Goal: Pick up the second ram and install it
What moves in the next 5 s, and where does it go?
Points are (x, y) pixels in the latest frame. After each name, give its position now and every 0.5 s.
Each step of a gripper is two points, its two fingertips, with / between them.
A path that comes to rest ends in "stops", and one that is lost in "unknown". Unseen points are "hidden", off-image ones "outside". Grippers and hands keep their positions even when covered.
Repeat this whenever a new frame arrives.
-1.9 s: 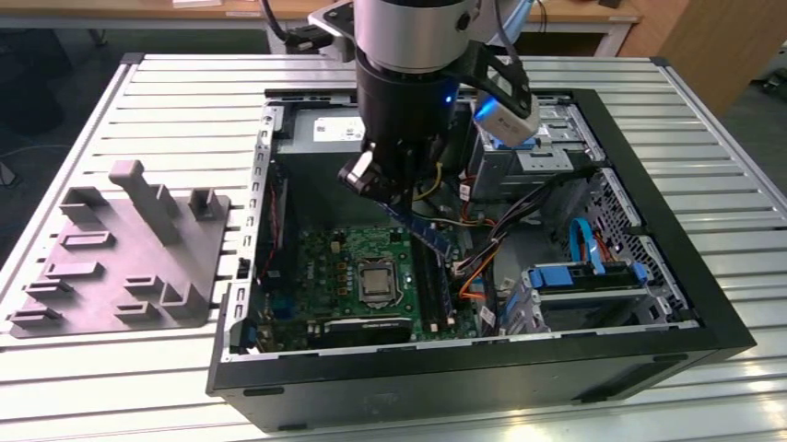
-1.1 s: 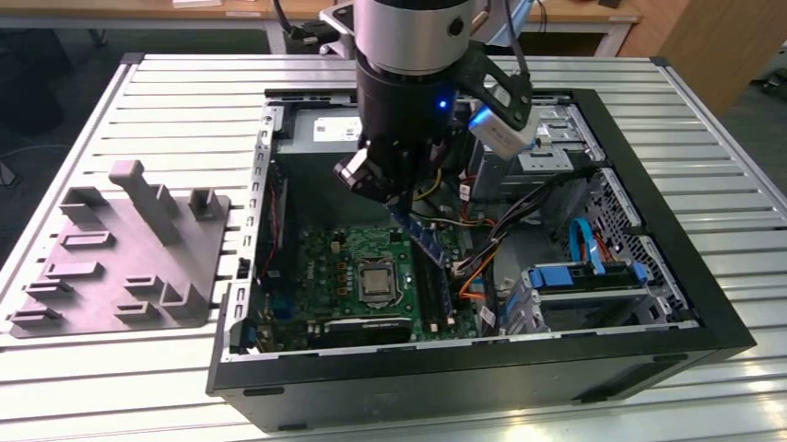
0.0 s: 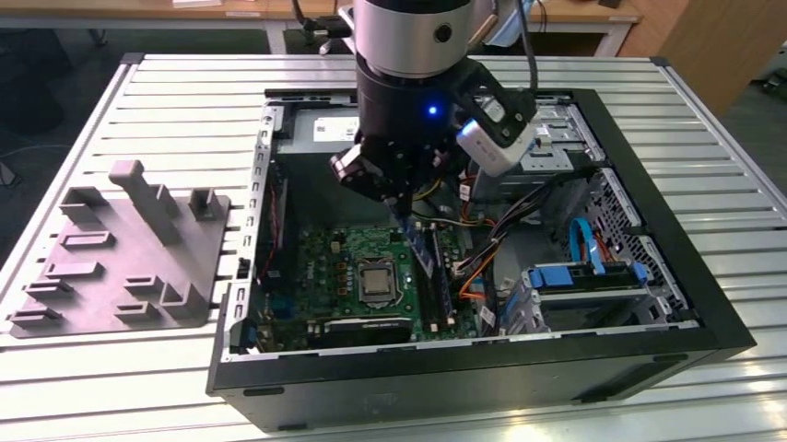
blue RAM stick: (402, 211) (402, 211) (402, 212) (402, 212) (402, 212) (406, 214) (413, 217) (418, 222) (423, 226) (428, 230) (430, 236)
gripper: (403, 217)/(402, 217) (403, 217)/(402, 218) (404, 218)/(402, 219) (404, 219)/(403, 220) (404, 220)/(403, 220) (404, 220)/(403, 221) (414, 222)/(413, 222) (426, 222)/(425, 223) (431, 226)/(429, 226) (430, 230)/(429, 231) (429, 235)/(428, 235)

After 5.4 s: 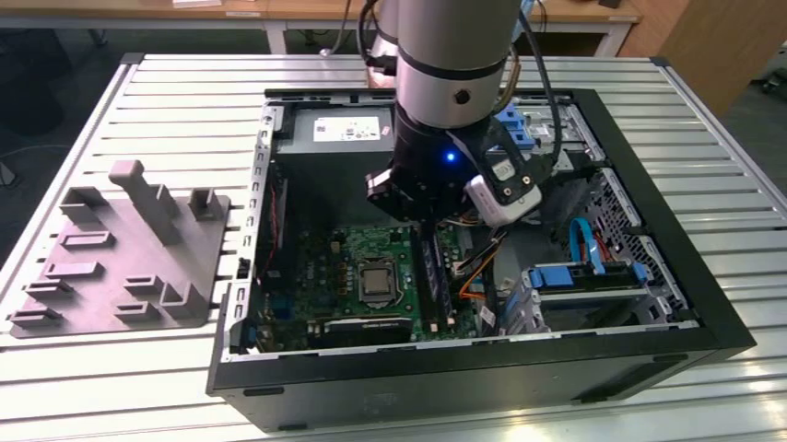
blue RAM stick: (429, 239) (428, 245) (428, 249) (430, 253) (431, 256) (431, 258) (431, 261) stops
gripper: (428, 239)/(427, 239) (428, 243)/(426, 243) (427, 248)/(426, 248) (427, 252)/(426, 252) (432, 254)/(431, 254) (432, 257)/(431, 257) (432, 258)/(430, 258) stops

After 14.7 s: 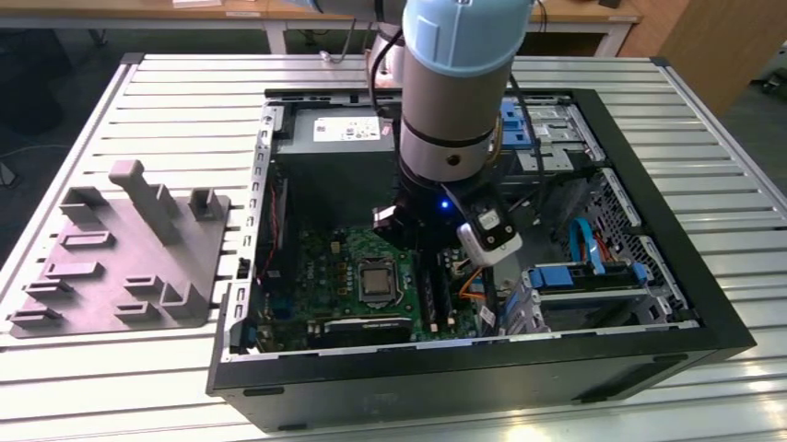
gripper: (432, 265)/(425, 265) (433, 259)/(426, 260) (433, 258)/(426, 258) (433, 258)/(426, 258) (430, 258)/(430, 258) (430, 258)/(430, 258) (430, 258)/(430, 258) (430, 257)/(430, 257) (429, 253)/(429, 253) (429, 250)/(429, 250) (432, 248)/(432, 248)

